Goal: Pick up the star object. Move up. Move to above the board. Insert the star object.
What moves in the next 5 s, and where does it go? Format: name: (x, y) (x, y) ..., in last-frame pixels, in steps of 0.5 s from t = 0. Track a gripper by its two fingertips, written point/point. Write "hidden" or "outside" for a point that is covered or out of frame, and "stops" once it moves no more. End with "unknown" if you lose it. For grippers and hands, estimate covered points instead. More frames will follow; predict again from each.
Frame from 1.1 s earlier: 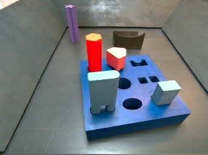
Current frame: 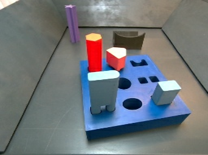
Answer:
purple star peg: (73, 24) (73, 24) (73, 24) (73, 24) (73, 24) (74, 24) (74, 23) (74, 19) (75, 11) (76, 6) (77, 2)
gripper: (95, 0)/(74, 0) (86, 1)/(64, 1) (80, 6)/(60, 6) (84, 14)/(64, 14) (80, 17)/(69, 18) (79, 18)/(70, 18) (79, 17)/(70, 17) (79, 11)/(70, 11) (79, 1)/(70, 1) outside outside

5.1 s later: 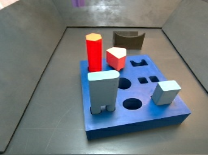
purple star peg: (78, 1) (85, 2) (92, 3) (98, 6) (102, 19) (107, 39) (106, 53) (102, 58) (101, 58) (100, 59) (101, 67)
gripper: outside outside outside outside outside (120, 25)/(100, 23) (118, 48)/(101, 45) (114, 50)/(97, 46) (113, 51)/(96, 47) (112, 52)/(94, 49) (112, 59)/(95, 57)

